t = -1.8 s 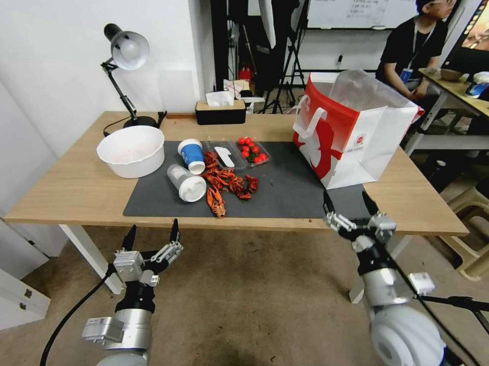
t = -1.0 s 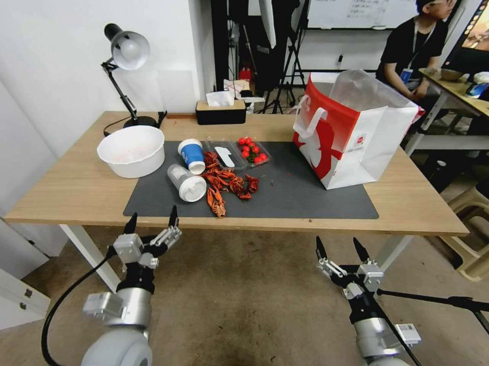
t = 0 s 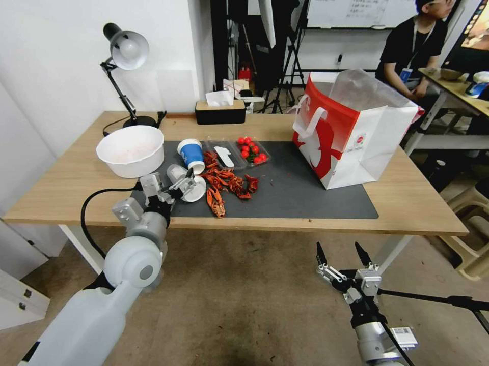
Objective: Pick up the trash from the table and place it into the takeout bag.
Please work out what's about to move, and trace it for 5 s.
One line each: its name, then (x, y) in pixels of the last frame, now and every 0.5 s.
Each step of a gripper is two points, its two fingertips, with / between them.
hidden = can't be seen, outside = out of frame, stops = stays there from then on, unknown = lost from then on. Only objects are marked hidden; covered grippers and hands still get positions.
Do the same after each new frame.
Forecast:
clear plastic cup with white lid: (186, 183) (186, 183) (186, 182) (183, 180) (180, 179) (185, 169) (218, 126) (257, 83) (320, 60) (362, 58) hidden
robot's left gripper: (161, 181)/(192, 172) (167, 178)/(197, 168) (174, 187)/(204, 177) (176, 189)/(204, 180) (174, 191)/(196, 184) (181, 187)/(201, 182) (180, 160)/(200, 157) (257, 94)/(276, 100) (324, 66)/(343, 76) (361, 65)/(372, 74) (363, 73)/(379, 88)
robot's right gripper: (353, 244)/(317, 244) (358, 242)/(321, 243) (363, 239)/(325, 239) (361, 236)/(324, 237) (357, 236)/(320, 237) (348, 237)/(312, 238) stops

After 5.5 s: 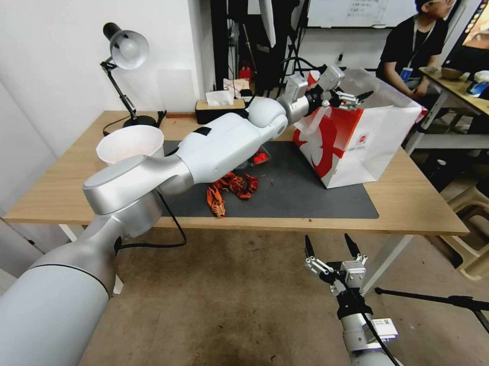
robot's left gripper: (351, 69)/(377, 93) (327, 55)/(358, 70) (247, 79)/(281, 87) (204, 120)/(238, 125) (170, 151)/(205, 153) (156, 193)/(191, 193) (166, 207)/(201, 208) (170, 193)/(202, 193) (174, 159)/(205, 156) (182, 156)/(211, 152) (178, 160)/(207, 157)
robot's right gripper: (345, 235)/(308, 237) (343, 236)/(305, 238) (344, 237)/(306, 239) (344, 239)/(307, 242) (340, 243)/(302, 246) (337, 243)/(300, 247) (339, 243)/(302, 246) (342, 239)/(304, 243) (348, 238)/(310, 242) (356, 238)/(317, 241) (358, 238)/(320, 241)

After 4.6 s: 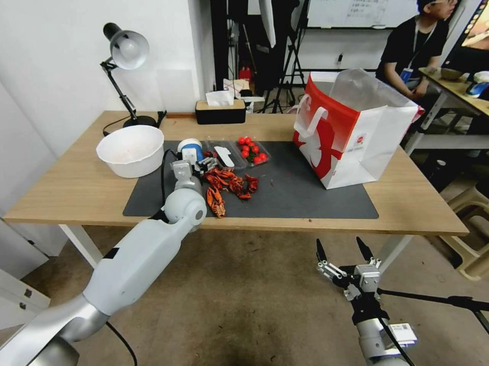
blue and white paper cup: (193, 156) (193, 156) (190, 155) (188, 151) (200, 124) (254, 77) (364, 40) hidden hidden hidden hidden
robot's left gripper: (182, 157)/(211, 153) (178, 161)/(207, 158) (181, 163)/(205, 161) (186, 162)/(196, 160) (199, 135)/(202, 135) (243, 87)/(246, 87) (362, 51)/(365, 52) (377, 81)/(379, 82) (360, 74)/(374, 90) (325, 53)/(355, 75) (257, 83)/(291, 94)

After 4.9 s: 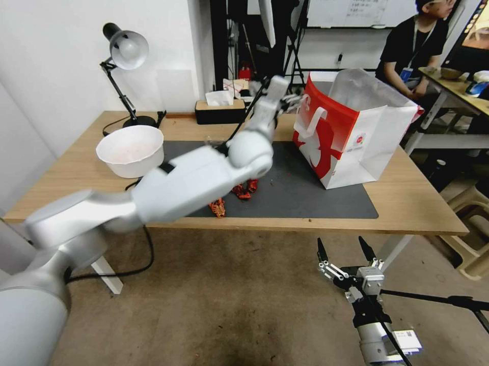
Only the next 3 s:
robot's left gripper: (264, 75)/(299, 86) (225, 101)/(259, 108) (190, 141)/(224, 145) (170, 173)/(205, 175) (157, 206)/(192, 207) (153, 231)/(189, 231) (152, 232)/(187, 232)
robot's right gripper: (358, 238)/(319, 240) (366, 239)/(326, 241) (374, 240)/(334, 241) (369, 238)/(330, 240) (367, 237)/(328, 239) (361, 239)/(322, 241) (360, 239)/(321, 241)

